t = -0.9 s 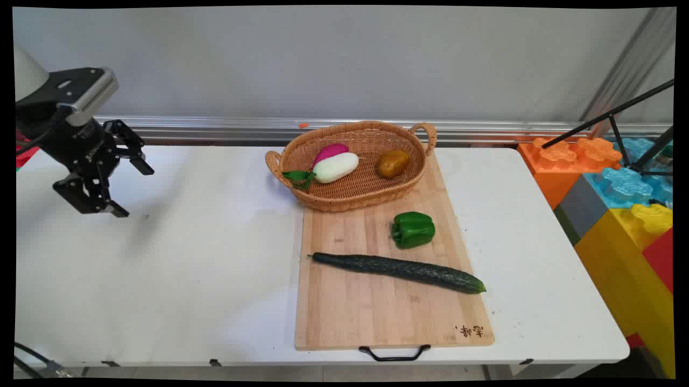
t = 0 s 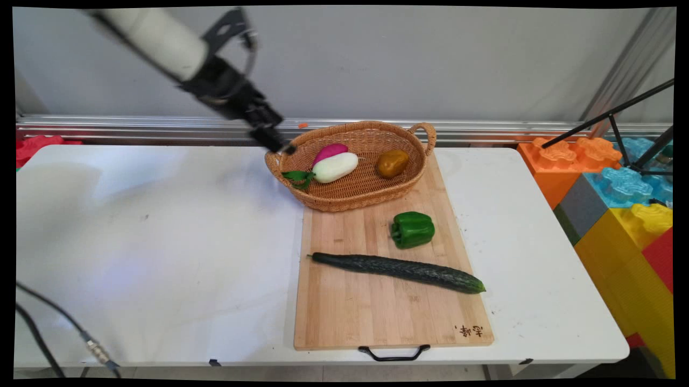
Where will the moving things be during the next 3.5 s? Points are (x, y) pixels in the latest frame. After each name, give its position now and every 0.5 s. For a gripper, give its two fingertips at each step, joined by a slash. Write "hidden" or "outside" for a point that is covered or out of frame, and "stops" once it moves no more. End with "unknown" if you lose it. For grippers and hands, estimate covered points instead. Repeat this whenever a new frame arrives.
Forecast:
brown potato: (393, 163) (393, 163) (393, 163) (392, 163) (391, 162) (382, 158) (372, 159) (355, 191)
black robot gripper: (293, 152)/(280, 123) (343, 153)/(334, 131) (394, 155)/(389, 140) (398, 159)/(389, 145) (403, 162)/(390, 149) (395, 161)/(380, 145) (385, 165)/(370, 145) (365, 199)/(351, 177)

